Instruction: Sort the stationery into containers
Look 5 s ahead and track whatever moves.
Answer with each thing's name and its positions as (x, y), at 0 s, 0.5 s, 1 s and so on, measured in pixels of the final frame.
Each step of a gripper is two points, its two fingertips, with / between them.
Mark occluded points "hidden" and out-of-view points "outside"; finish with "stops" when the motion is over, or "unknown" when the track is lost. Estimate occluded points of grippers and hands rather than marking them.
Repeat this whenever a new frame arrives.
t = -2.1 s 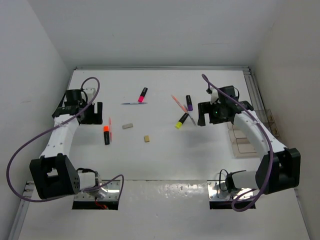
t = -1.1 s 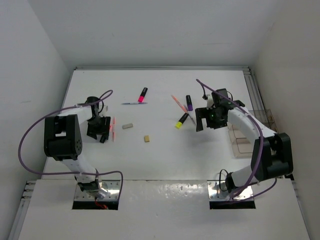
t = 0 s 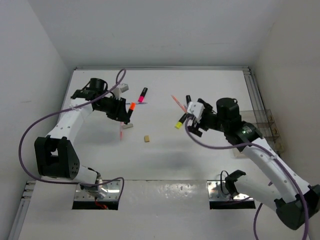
orange highlighter: (130, 113) (140, 125) (143, 129) (144, 131) (146, 131) (150, 130) hidden hidden hidden hidden (246, 119)
robot's left gripper: (126, 119)/(129, 121) (137, 131)/(139, 133) (141, 137)/(143, 139) (141, 138)/(143, 140) (142, 140)/(144, 141) (137, 134)/(142, 137) (133, 122)/(143, 128) (133, 119)/(144, 125) (133, 117)/(144, 124) (148, 116)/(158, 126) (169, 115)/(179, 124)
robot's right gripper: (186, 126)/(192, 109) (156, 137)/(150, 123) (147, 135)/(142, 125) (148, 135)/(143, 127) (148, 135)/(144, 130) (156, 123)/(155, 120) (226, 107)/(226, 104) (241, 117)/(240, 114) (247, 117)/(247, 114) (246, 114)/(247, 104) (231, 111)/(241, 104)

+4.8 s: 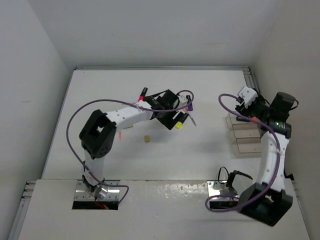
yellow highlighter: (182, 121) (182, 121) (181, 120) (179, 102) (176, 84) (175, 82) (175, 83) (190, 85) (240, 106) hidden (242, 122)
robot's left gripper: (162, 117)/(172, 126) (174, 117)/(184, 125) (177, 122)/(180, 124) (169, 116)/(173, 118) (171, 89)/(175, 91) (170, 88)/(174, 90) (170, 88)/(175, 90) (158, 85)/(173, 91) (145, 90)/(157, 98) (145, 95)/(157, 103) (143, 86)/(157, 92)
robot's right gripper: (237, 104)/(245, 95) (224, 118)/(234, 115) (223, 117)/(231, 117) (209, 110)/(218, 112) (182, 75)/(192, 78) (175, 78)/(179, 80) (174, 80)/(176, 81) (188, 82)/(189, 82) (239, 107)/(240, 106) (245, 114)/(245, 113) (244, 115)/(245, 108)

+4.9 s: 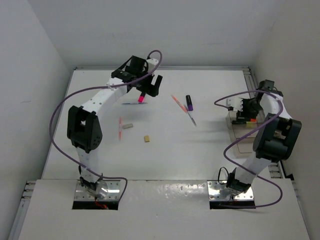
pink highlighter: (143, 94) (143, 94) (143, 94) (140, 94) (146, 76) (172, 80) (178, 86) (179, 86) (209, 92) (246, 106) hidden
robot's left gripper: (144, 86)/(157, 93) (134, 91)/(146, 95) (138, 93)/(147, 95) (137, 96)/(142, 98) (138, 85)/(143, 86) (170, 82)/(175, 85) (174, 88)/(179, 91) (175, 89)/(180, 92) (159, 81)/(173, 90) (156, 87)/(169, 96) (155, 91)/(168, 99)
robot's right gripper: (245, 117)/(245, 109) (238, 100)/(244, 94) (231, 104)/(237, 100) (226, 98)/(232, 95) (218, 83)/(225, 82) (191, 72)/(199, 75) (183, 75)/(192, 78) (184, 77)/(185, 77) (209, 82)/(211, 82) (240, 104)/(240, 102) (241, 117)/(241, 115)

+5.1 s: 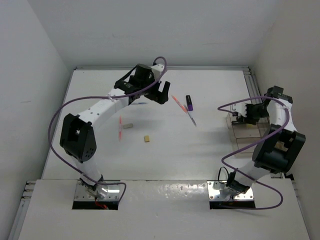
purple highlighter: (189, 103) (189, 103) (189, 103) (189, 103) hidden hidden hidden (202, 76) (203, 84) stops
robot's left gripper: (154, 92)/(168, 99) (177, 87)/(191, 91) (183, 98)/(195, 101) (184, 101)/(195, 104) (187, 103)/(195, 105) (192, 105)/(196, 107) (195, 88)/(200, 90) (197, 79)/(203, 81) (197, 86)/(203, 89) (199, 88)/(204, 90) (195, 86)/(208, 94)
robot's right gripper: (241, 121)/(241, 114) (242, 104)/(249, 97) (240, 105)/(250, 102) (242, 106)/(252, 105) (243, 105)/(252, 104) (243, 104)/(252, 104) (236, 92)/(242, 97) (217, 72)/(220, 78) (207, 72)/(212, 77) (205, 75)/(209, 79) (202, 81)/(202, 82)

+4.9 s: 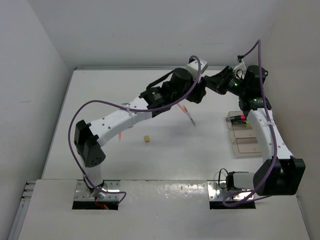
purple highlighter: (203, 85) hidden hidden hidden (239, 121) hidden hidden hidden hidden hidden hidden
tan eraser: (146, 139) (146, 139) (146, 139) (146, 139) (146, 139) hidden hidden (161, 124) (170, 120) (176, 120) (179, 121)
robot's left gripper: (197, 87)/(206, 92) (165, 83)/(176, 93) (154, 93)/(165, 102) (147, 97)/(158, 105) (143, 114)/(151, 124) (143, 133)/(147, 145) (146, 135)/(148, 144) (156, 127)/(157, 132) (172, 119)/(173, 124) (177, 118)/(178, 124) (180, 118)/(180, 123)
robot's right gripper: (201, 81)/(202, 81) (236, 90)/(237, 89) (240, 111)/(240, 110) (236, 120)/(236, 119) (234, 118)/(236, 109) (220, 118)/(228, 111) (214, 125)/(220, 123) (203, 130)/(207, 135) (185, 123)/(188, 127) (181, 116)/(184, 122) (177, 118)/(179, 122)

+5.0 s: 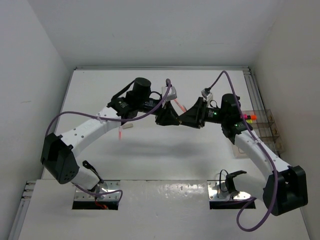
tan eraser: (179, 121) (182, 123) (234, 139) hidden hidden (258, 146) stops
grey eraser: (127, 126) (127, 126) (127, 126) (127, 126) (127, 126) (127, 126) (127, 126) (127, 126) hidden (137, 111) (149, 95)
robot's left gripper: (179, 118)/(180, 123) (178, 110)/(180, 125) (149, 97)/(157, 106) (142, 103)/(152, 112) (131, 107)/(143, 114) (120, 107)/(132, 114) (118, 122)/(125, 130) (124, 121)/(129, 129) (128, 122)/(130, 127) (136, 112)/(139, 114) (151, 88)/(154, 88)
robot's right gripper: (177, 118)/(179, 122) (179, 120)/(179, 120) (235, 129)/(236, 129) (262, 148)/(263, 148) (260, 144)/(261, 144) (254, 140)/(262, 138) (238, 134)/(245, 133) (228, 138)/(235, 136) (225, 137)/(231, 136) (213, 126)/(219, 126) (197, 104)/(202, 105)

